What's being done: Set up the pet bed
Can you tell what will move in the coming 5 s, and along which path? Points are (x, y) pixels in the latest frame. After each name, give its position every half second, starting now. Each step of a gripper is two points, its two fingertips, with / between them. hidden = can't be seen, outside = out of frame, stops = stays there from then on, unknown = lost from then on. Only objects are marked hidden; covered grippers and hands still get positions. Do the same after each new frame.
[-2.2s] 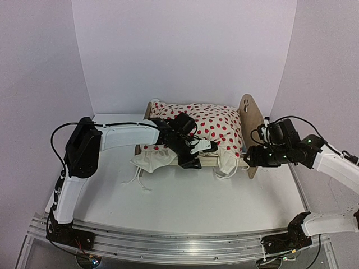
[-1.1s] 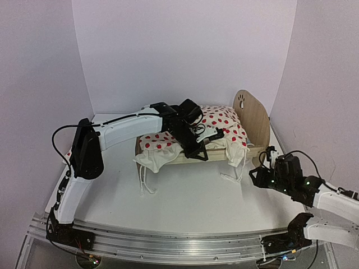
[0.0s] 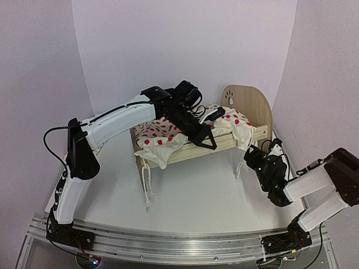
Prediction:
wooden pet bed frame: (203, 133) (204, 133) (202, 133) (192, 130) (182, 133) (177, 138) (173, 143) (171, 147) stops
large strawberry-print cushion with ties: (194, 131) (195, 131) (193, 130) (182, 128) (172, 129) (167, 133) (164, 137) stops
robot's left gripper: (215, 146)/(216, 147) (217, 146)/(218, 146) (217, 144)/(218, 145) (195, 144)/(196, 146) (180, 156)/(180, 158) (183, 135)/(180, 150) (201, 163)/(196, 178) (201, 193)/(199, 204) (194, 188)/(201, 200) (209, 194)/(209, 195) (212, 195)/(215, 203)
robot's right gripper: (249, 145)/(258, 152) (251, 140)/(259, 149) (258, 150)/(258, 150) (248, 161)/(248, 161) (233, 188)/(233, 188) (227, 177)/(227, 177) (227, 179)/(228, 179) (228, 184)/(228, 184) (231, 190)/(231, 190) (232, 192)/(232, 192) (225, 196)/(225, 196)

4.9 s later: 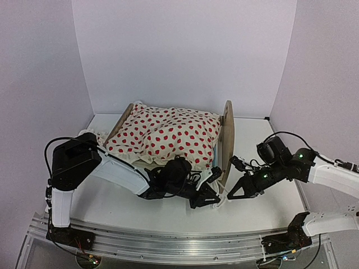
robot's left gripper: (217, 196)/(219, 201) (208, 184)/(207, 198) (223, 178)/(221, 193) (225, 187)/(225, 187) (215, 180)/(215, 180) (209, 180)/(209, 181) (207, 177)/(207, 177) (205, 177)/(205, 177) (203, 185)/(203, 185) (208, 206)/(203, 218) (205, 190)/(206, 199)
robot's right gripper: (228, 197)/(228, 197) (221, 196)/(221, 196) (220, 196)/(220, 196) (220, 194)/(220, 194) (227, 196)/(234, 192) (220, 209)/(225, 197) (215, 208)/(216, 199) (222, 206)/(222, 206) (220, 199)/(220, 199) (222, 198)/(222, 198) (223, 192)/(223, 192)

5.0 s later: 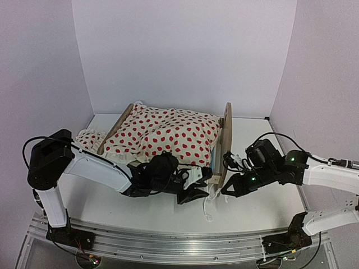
wooden pet bed frame: (168, 148) (168, 148) (168, 147) (167, 146) (166, 144) (165, 142) (164, 139) stops
large strawberry-print cushion with ties: (160, 141) (160, 141) (160, 141) (160, 139) (159, 138) (157, 137) stops
robot's left gripper: (205, 186)/(207, 195) (202, 185)/(207, 190) (204, 182)/(209, 186) (207, 184)/(207, 184) (206, 183)/(206, 183) (201, 185)/(201, 185) (200, 182)/(202, 184) (189, 190)/(190, 195) (181, 176)/(182, 179) (194, 171)/(195, 174) (195, 171)/(197, 176)
robot's right gripper: (222, 191)/(222, 191) (220, 185)/(220, 185) (218, 182)/(218, 182) (216, 179)/(216, 179) (207, 177)/(207, 177) (199, 173)/(199, 173) (193, 172)/(193, 172) (195, 183)/(196, 183) (200, 176)/(201, 176) (204, 172)/(204, 172) (199, 168)/(199, 168)

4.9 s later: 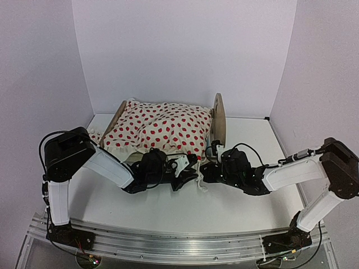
robot's left gripper: (195, 172)/(197, 176) (194, 172)/(196, 177) (190, 165)/(191, 169) (194, 166)/(195, 170) (194, 165)/(196, 171) (192, 166)/(194, 172) (192, 167)/(195, 175) (187, 163)/(189, 171) (186, 177)/(188, 183) (188, 175)/(189, 183) (190, 177)/(190, 177)
robot's right gripper: (200, 168)/(200, 168) (199, 167)/(199, 167) (198, 165)/(198, 165) (197, 164)/(197, 164) (195, 163)/(195, 163) (194, 167)/(194, 167) (194, 168)/(194, 168) (193, 171)/(193, 171) stops

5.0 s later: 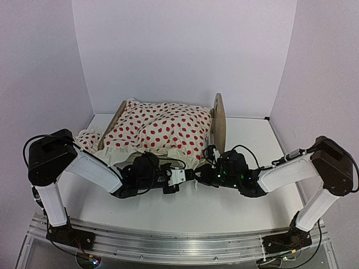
robot's left gripper: (190, 177)/(190, 177) (188, 174)/(188, 174) (187, 173)/(188, 174) (188, 174)/(188, 174) (187, 172)/(187, 173) (182, 176)/(182, 177) (176, 209)/(176, 210) (178, 206)/(177, 206) (181, 201)/(181, 202) stops
robot's right gripper: (191, 173)/(191, 173) (196, 173)/(203, 175) (198, 193)/(207, 193) (192, 188)/(201, 186) (198, 187)/(198, 187) (213, 158)/(214, 158) (228, 125)/(228, 125) (210, 170)/(215, 168) (210, 169)/(217, 173) (208, 164)/(214, 170) (205, 163)/(208, 167)

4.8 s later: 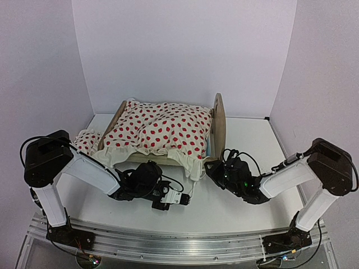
robot's left gripper: (182, 201)/(182, 201) (182, 200)/(182, 201) (182, 200)/(182, 200) (183, 199)/(183, 199) (185, 198)/(185, 198) (184, 212)/(184, 213) (192, 211)/(192, 211) (203, 201)/(203, 202) (208, 196)/(206, 198) (195, 199)/(188, 208) (173, 186)/(167, 201)
robot's right gripper: (206, 163)/(210, 169) (203, 164)/(207, 168) (205, 164)/(207, 166) (213, 160)/(213, 160) (214, 137)/(214, 137) (211, 130)/(211, 130) (212, 128)/(212, 128) (221, 141)/(221, 141) (219, 152)/(219, 152) (217, 197)/(217, 197) (217, 202)/(225, 198)

